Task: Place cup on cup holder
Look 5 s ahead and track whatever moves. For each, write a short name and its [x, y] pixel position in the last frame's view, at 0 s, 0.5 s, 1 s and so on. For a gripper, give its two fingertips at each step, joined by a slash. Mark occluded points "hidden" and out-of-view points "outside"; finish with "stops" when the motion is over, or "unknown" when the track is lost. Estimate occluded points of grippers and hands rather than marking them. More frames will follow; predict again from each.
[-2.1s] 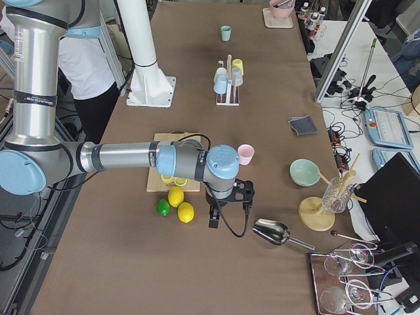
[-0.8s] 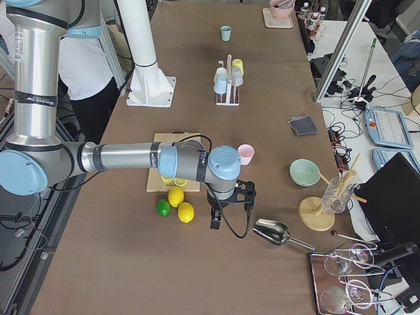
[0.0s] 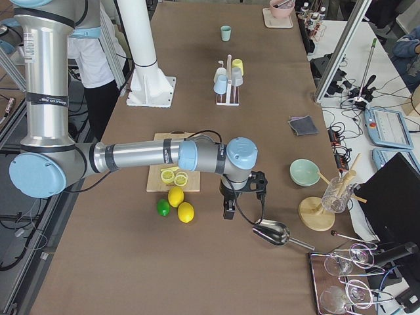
robot's left gripper: outside/[241, 3] outside/[241, 3] outside/[244, 3] outside/[250, 3] [255, 1]/[251, 7] [253, 9]/[248, 15] [250, 14]/[246, 20] [246, 21]/[243, 27] [241, 27]/[238, 33] [236, 30]/[232, 36] [233, 32]/[229, 38]
robot's right gripper: [226, 193]/[225, 216] [239, 168]/[244, 186] [242, 144]/[251, 157] [257, 129]/[268, 141] [256, 125]/[269, 135] [251, 128]/[266, 136] [249, 133]/[264, 140] [248, 136]/[264, 142] [244, 140]/[260, 144] [242, 142]/[259, 146] [238, 143]/[254, 147]

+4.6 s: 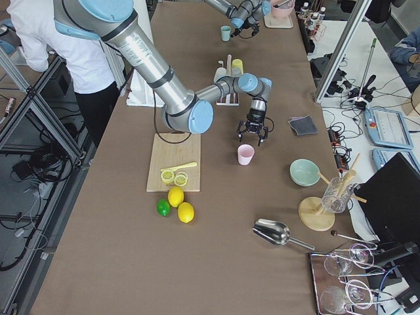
robot's left gripper: [235, 31]/[231, 37] [233, 32]/[229, 38] [231, 31]/[227, 37] [230, 32]/[226, 38] [229, 33]/[226, 39] [228, 34]/[225, 40] [228, 34]/[225, 40] stops
robot's right gripper: [241, 142]/[258, 146] [237, 144]/[254, 148] [236, 147]/[253, 150] [235, 149]/[252, 151] [234, 152]/[251, 154] [233, 154]/[250, 157] [232, 156]/[249, 159] [231, 159]/[248, 161] [230, 161]/[247, 163] [230, 162]/[248, 165] [230, 165]/[248, 167]

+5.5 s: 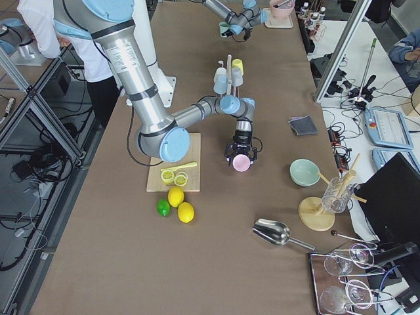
pink cup: [241, 163] [240, 171] [241, 173] [242, 175] stops
mint green cup: [224, 30] [227, 22] [231, 15] [234, 9] hidden hidden [258, 11] [265, 15] [267, 16] [269, 18] [265, 23]
robot's left gripper: [224, 30]/[222, 35] [227, 24]/[224, 28] [233, 14]/[230, 19] [237, 7]/[233, 14] [244, 7]/[239, 14] [251, 6]/[246, 13] [259, 9]/[256, 17] [268, 14]/[265, 22] [272, 17]/[269, 25] [275, 18]/[271, 25] [272, 25]/[266, 31]
robot's right gripper: [230, 167]/[248, 169] [230, 168]/[248, 170] [230, 169]/[248, 171] [232, 168]/[250, 170] [235, 167]/[254, 169] [237, 168]/[255, 170] [239, 167]/[258, 171] [240, 165]/[260, 170] [239, 165]/[259, 171] [240, 164]/[258, 168] [238, 164]/[256, 166]

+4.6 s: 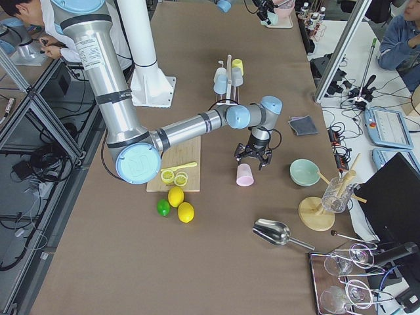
pink cup: [245, 175] [245, 175] [245, 175] [245, 175] [245, 175] [245, 175] [245, 175] [247, 172] [250, 169] [254, 154] [258, 138]
mint green cup: [269, 18] [263, 24] [257, 30] [252, 35] [245, 36] [234, 39] [223, 43] [222, 47] [221, 51] stops
robot's left gripper: [275, 20]/[270, 26] [271, 26]/[264, 31] [265, 32]/[257, 36] [259, 36]/[251, 40] [254, 34]/[245, 38] [243, 36]/[234, 39] [229, 41]/[220, 45] [226, 45]/[217, 49] [228, 48]/[220, 53] stops
robot's right gripper: [239, 164]/[258, 168] [238, 165]/[256, 167] [237, 167]/[254, 168] [236, 169]/[253, 170] [236, 170]/[253, 172] [236, 172]/[253, 173] [237, 173]/[251, 175] [241, 173]/[254, 175] [243, 164]/[257, 169] [248, 145]/[261, 151] [251, 132]/[265, 136]

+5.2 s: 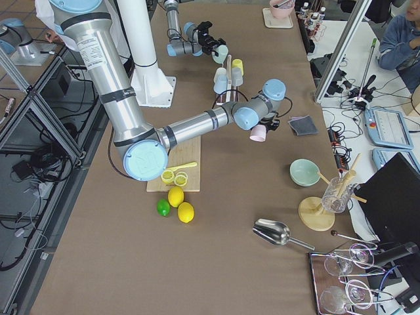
pink cup: [259, 131] [272, 127] [275, 115] [276, 102] [271, 88] [266, 74] [258, 72] [249, 75] [240, 78] [239, 80] [238, 82]
mint green cup: [220, 54] [220, 54] [220, 55] [220, 57] [220, 60] [220, 64] stops
robot's left gripper: [228, 51]/[219, 56] [228, 52]/[219, 57] [228, 53]/[220, 57] [228, 54]/[220, 59] [228, 56]/[220, 61] [228, 56]/[220, 61] [229, 52]/[218, 58] [230, 43]/[219, 49] [234, 30]/[222, 36] [243, 19]/[233, 27] [252, 11]/[246, 21]
robot's right gripper: [252, 129]/[266, 131] [265, 125]/[279, 124] [276, 116]/[290, 116] [271, 98]/[284, 101] [265, 77]/[278, 81] [264, 63]/[276, 68] [253, 59]/[265, 63] [240, 61]/[251, 64] [236, 66]/[247, 69] [236, 68]/[247, 70] [234, 69]/[249, 72]

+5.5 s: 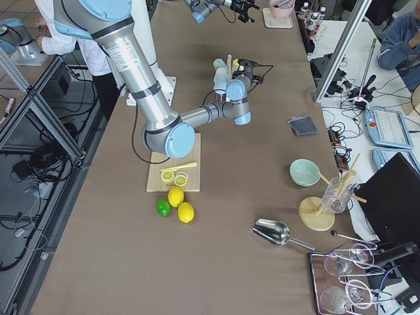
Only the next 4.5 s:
robot's left gripper: [259, 10]/[255, 22] [261, 9]/[256, 19] [250, 9]/[249, 17] [238, 4]/[241, 11] outside/[236, 6] outside outside stops
robot's right gripper: [243, 71]/[258, 74] [251, 97]/[266, 106] [246, 130]/[253, 147] [227, 177]/[226, 198] [216, 207]/[212, 229] [210, 217]/[204, 240] [212, 213]/[206, 236] stops

